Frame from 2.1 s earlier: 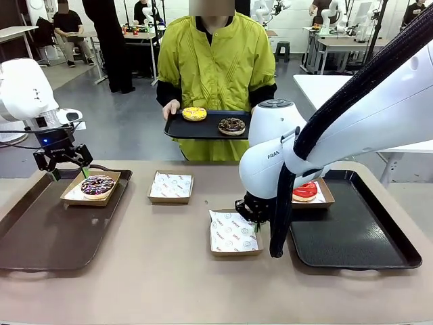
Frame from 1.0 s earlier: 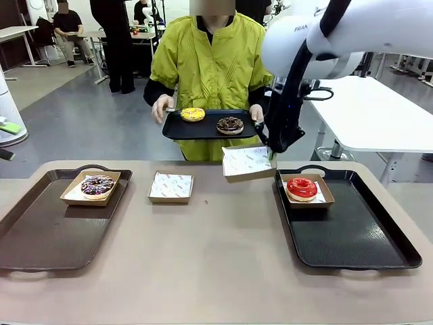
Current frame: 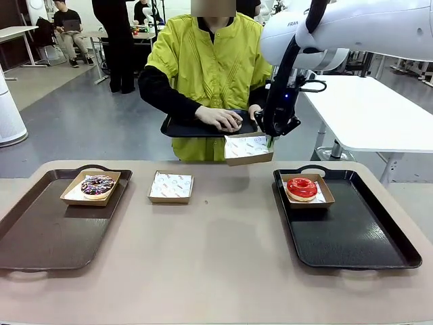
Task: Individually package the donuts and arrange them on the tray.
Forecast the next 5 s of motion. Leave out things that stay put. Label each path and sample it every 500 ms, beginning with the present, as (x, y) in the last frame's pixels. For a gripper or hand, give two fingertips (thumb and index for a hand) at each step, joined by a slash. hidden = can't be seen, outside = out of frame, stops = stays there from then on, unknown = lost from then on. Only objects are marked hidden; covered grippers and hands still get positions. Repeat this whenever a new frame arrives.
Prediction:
paper-lined cardboard box: (248, 149) (248, 149) (248, 150) (248, 150) (249, 150) (267, 155) (302, 167) (320, 179) (331, 197) (332, 201) (332, 201)
chocolate donut with sprinkles: (229, 124) (234, 132) (240, 141) (246, 149) (247, 149) (263, 154) (296, 167) (314, 180) (323, 197) (325, 201) (325, 201)
yellow frosted donut: (191, 114) (192, 115) (193, 116) (194, 117) (183, 116) (178, 116) (180, 116) (188, 115) (192, 114) stops
small black serving tray: (209, 123) (210, 124) (211, 125) (212, 127) (201, 126) (196, 125) (198, 126) (206, 125) (210, 125) stops
hand on the left: (229, 123)/(242, 121) (215, 120)/(222, 121) (202, 116)/(202, 120) (188, 113)/(183, 120) (161, 118)/(154, 125) (156, 118)/(150, 124) (158, 118)/(151, 124) (167, 117)/(159, 123) (170, 113)/(163, 120) stops
hand on the right: (252, 119)/(257, 123) (253, 120)/(258, 124) (254, 120)/(258, 125) (255, 121)/(259, 126) (245, 121)/(250, 126) (240, 120)/(245, 126) (242, 120)/(248, 126) (250, 119)/(255, 126) (254, 120)/(258, 126) stops
robot's left gripper: outside outside outside outside outside outside (49, 118)/(35, 144) (97, 129)/(72, 145) (132, 153)/(104, 159) (150, 170)/(123, 169) (157, 173)/(131, 171)
robot's right gripper: (270, 146)/(269, 146) (269, 146)/(269, 146) (269, 146)/(269, 146) (269, 146)/(269, 146) (269, 146)/(269, 146) (282, 147)/(281, 147) (327, 162)/(327, 162) (344, 177)/(344, 176) (350, 194)/(350, 194) stops

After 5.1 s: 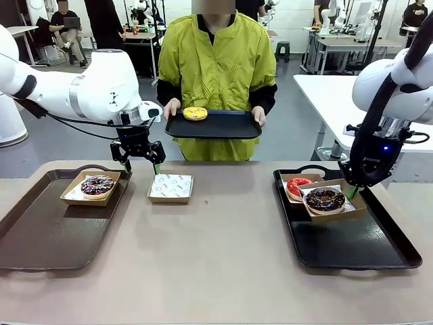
paper-lined cardboard box: (332, 201) (334, 202) (346, 217) (349, 228) (350, 229) (350, 230) (349, 235) stops
paper-lined cardboard box: (171, 188) (171, 188) (171, 188) (171, 188) (171, 188) (171, 188) (171, 188) (172, 187) (172, 186) (169, 172) (166, 145)
chocolate donut with sprinkles: (325, 201) (326, 203) (339, 217) (341, 227) (342, 228) (342, 230) (342, 235) stops
hand on the left: (173, 114)/(166, 120) (173, 114)/(166, 120) (173, 114)/(167, 120) (174, 114)/(168, 119) (173, 112)/(167, 118) (173, 112)/(166, 117) (173, 112)/(166, 117) (173, 112)/(166, 117) (174, 112)/(166, 117) (172, 109)/(165, 118) (188, 104)/(181, 114)
robot's left gripper: (157, 173)/(130, 171) (157, 173)/(131, 172) (165, 171)/(139, 169) (168, 169)/(143, 168) (169, 172)/(144, 172) (167, 179)/(141, 179) (156, 184)/(150, 184) (157, 184)/(150, 184) (154, 183)/(153, 183) (150, 173)/(150, 173) (143, 135)/(143, 135)
robot's right gripper: (352, 197)/(351, 197) (352, 199)/(352, 198) (366, 213)/(366, 213) (369, 224)/(369, 224) (370, 225)/(370, 225) (371, 226)/(369, 226) (375, 228)/(365, 226) (386, 227)/(359, 221) (390, 226)/(357, 219) (388, 214)/(362, 201) (414, 203)/(413, 182)

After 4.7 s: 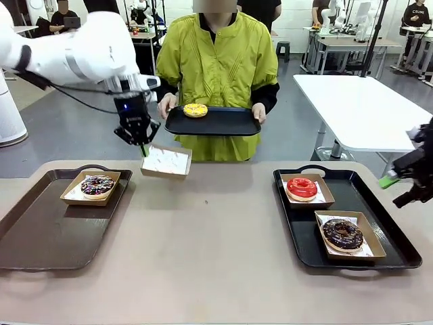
paper-lined cardboard box: (166, 162) (165, 134) (166, 132) (166, 132) (166, 133) (166, 134) (166, 136) (166, 136) (121, 147) (75, 158) (42, 186)
yellow frosted donut: (196, 110) (196, 110) (196, 110) (188, 99) (177, 109) (168, 134) (171, 137) (171, 137) (127, 149) (83, 161) (47, 190)
small black serving tray: (213, 121) (213, 121) (214, 123) (215, 123) (215, 123) (214, 123) (210, 123) (202, 124) (202, 124) (202, 124) (228, 120)
hand on the left: (171, 108)/(164, 118) (200, 101)/(193, 112) (208, 108)/(205, 116) (203, 98)/(197, 102) (194, 108)/(184, 112) (184, 121)/(172, 128) (176, 100)/(169, 105) (157, 115)/(150, 120) (157, 117)/(151, 122) (157, 119)/(152, 125) (184, 120)/(181, 127)
hand on the right: (256, 118)/(260, 124) (256, 118)/(260, 124) (256, 118)/(260, 125) (257, 119)/(261, 125) (257, 119)/(261, 124) (256, 119)/(260, 124) (252, 119)/(257, 125) (244, 120)/(248, 127) (244, 119)/(249, 125) (244, 118)/(250, 124) (257, 107)/(267, 112)
robot's left gripper: (146, 157)/(146, 157) (144, 128)/(144, 128) (145, 126)/(144, 126) (145, 126)/(145, 126) (145, 126)/(145, 126) (145, 126)/(145, 126) (145, 126)/(145, 126) (145, 126)/(145, 126) (130, 123)/(130, 123) (54, 141)/(54, 141) (15, 173)/(15, 173)
robot's right gripper: (396, 205)/(380, 187) (417, 206)/(423, 183) (416, 201)/(422, 177) stops

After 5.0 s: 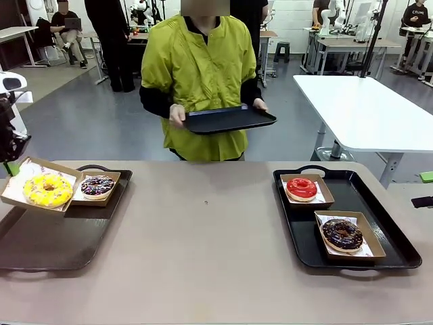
paper-lined cardboard box: (42, 186) (42, 188) (42, 189) (38, 211) (44, 228) (48, 228) (48, 234) stops
yellow frosted donut: (47, 190) (49, 192) (48, 194) (44, 216) (50, 233) (54, 232) (53, 236) stops
small black serving tray: (228, 120) (260, 110) (282, 104) (305, 104) (329, 106) (349, 111) (368, 121) (368, 122) stops
hand on the left: (184, 120)/(181, 127) (224, 112)/(225, 122) (262, 108)/(265, 116) (304, 109)/(308, 118) (336, 112)/(340, 120) (357, 118)/(362, 126) (378, 131)/(381, 140) (378, 132)/(382, 141) stops
hand on the right: (257, 107)/(267, 112) (272, 95)/(285, 98) (277, 87)/(293, 85) (287, 88)/(304, 84) (303, 90)/(317, 87) (320, 95)/(333, 92) (335, 106)/(350, 102) (339, 107)/(351, 103) (342, 107)/(352, 104) stops
robot's left gripper: (15, 173)/(15, 173) (15, 177)/(15, 177) (15, 178)/(14, 178) (10, 205)/(10, 205) (19, 217)/(19, 217) (32, 213)/(16, 213) (36, 210)/(16, 209) (36, 201)/(5, 200) (15, 151)/outside outside outside

